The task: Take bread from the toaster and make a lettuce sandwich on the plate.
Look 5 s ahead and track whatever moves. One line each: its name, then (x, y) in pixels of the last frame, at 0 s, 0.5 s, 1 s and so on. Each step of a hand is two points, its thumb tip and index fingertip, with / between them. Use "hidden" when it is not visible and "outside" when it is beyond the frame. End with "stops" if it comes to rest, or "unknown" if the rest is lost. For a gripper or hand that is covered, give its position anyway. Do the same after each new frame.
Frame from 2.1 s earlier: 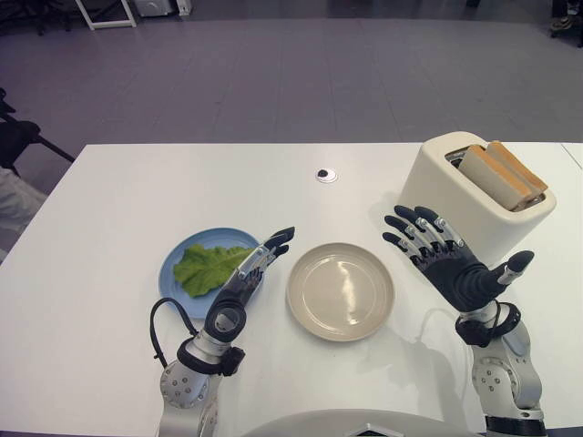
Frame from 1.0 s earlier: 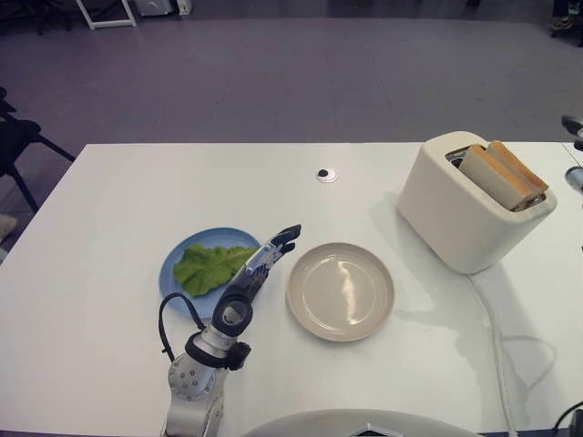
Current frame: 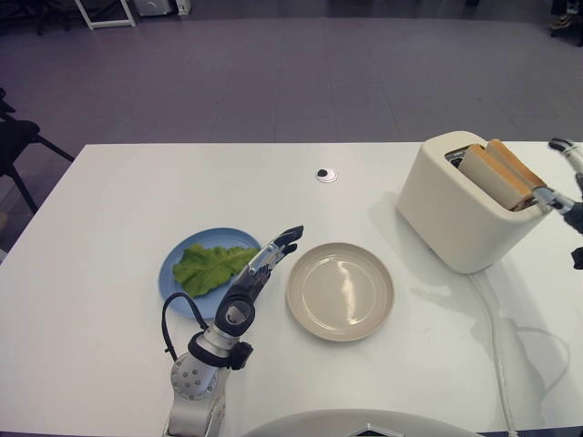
slice of bread: (508, 175) (512, 167) (516, 159) (480, 183) (418, 230) (356, 276) (340, 290) stops
left robot hand: (278, 244)/(302, 229) (277, 244)/(302, 228) (277, 244)/(302, 228) (277, 243)/(302, 227) (278, 242)/(303, 225) (279, 241)/(303, 223) (259, 259)/(270, 233) (226, 291)/(213, 250) (212, 287)/(207, 252) (202, 274)/(212, 250) (287, 237)/(295, 214)
right robot hand: (535, 190)/(549, 144) (536, 181)/(546, 145) (538, 171)/(543, 146) (502, 198)/(500, 178) (440, 250)/(431, 231) (379, 301)/(362, 284) (369, 322)/(346, 285) (383, 319)/(347, 261) (385, 320)/(346, 256) (383, 321)/(345, 256) (397, 282)/(375, 225)

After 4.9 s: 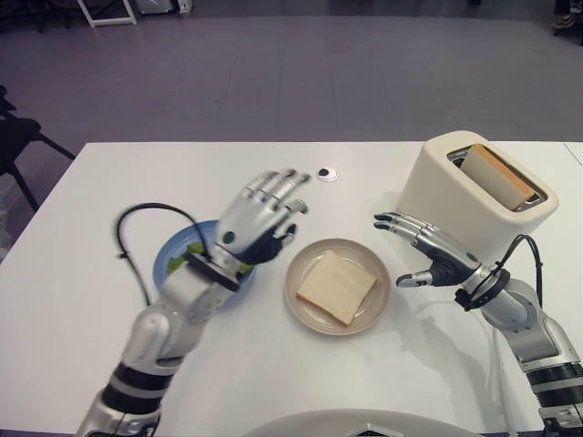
slice of bread: (492, 181) (492, 181) (492, 181) (492, 181) (492, 181) (492, 181) (492, 181) (492, 181) (492, 181) (492, 181) (506, 141)
green lettuce leaf: (206, 262) (209, 264) (211, 266) (210, 269) (208, 270) (214, 247) (310, 264) (337, 280) stops
left robot hand: (294, 228)/(306, 209) (257, 275)/(250, 233) (226, 284)/(216, 247) (209, 284)/(211, 263) (206, 282)/(211, 264) (206, 258)/(211, 236) (296, 270)/(307, 248) (339, 297)/(350, 256) (339, 297)/(344, 231) (300, 288)/(307, 226) (292, 287)/(299, 226)
right robot hand: (397, 282)/(374, 225) (398, 280)/(376, 223) (397, 281)/(375, 225) (397, 283)/(374, 228) (396, 283)/(374, 228) (396, 283)/(373, 228) (401, 271)/(381, 216) (402, 269)/(383, 213) (427, 245)/(416, 179) (489, 198)/(502, 156) (530, 145)/(543, 124)

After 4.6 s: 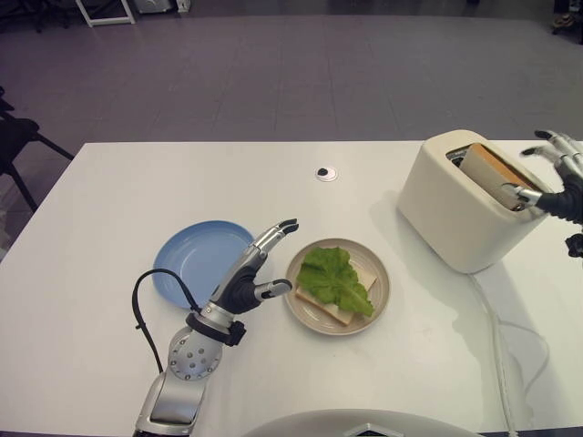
slice of bread: (492, 181) (510, 131) (494, 116) (369, 221) (342, 252) (339, 276) (337, 280) stops
green lettuce leaf: (334, 280) (334, 280) (334, 280) (333, 280) (327, 278) (321, 277) (323, 278) (328, 279) (333, 280) stops
left robot hand: (291, 286)/(298, 226) (293, 288)/(299, 226) (293, 289)/(299, 226) (292, 288)/(297, 224) (300, 293)/(306, 229) (305, 299)/(312, 239) (310, 307)/(316, 250) (316, 315)/(319, 262) (321, 323)/(323, 273) (322, 331)/(327, 277) (310, 319)/(321, 237)
right robot hand: (503, 188)/(521, 153) (536, 135)/(549, 117) (528, 118)/(533, 109) (383, 223)/(374, 204) (357, 256)/(346, 241) (357, 295)/(342, 278) (358, 300)/(342, 284) (359, 298)/(343, 283) (360, 295)/(343, 281) (366, 308)/(341, 265) (398, 322)/(360, 263)

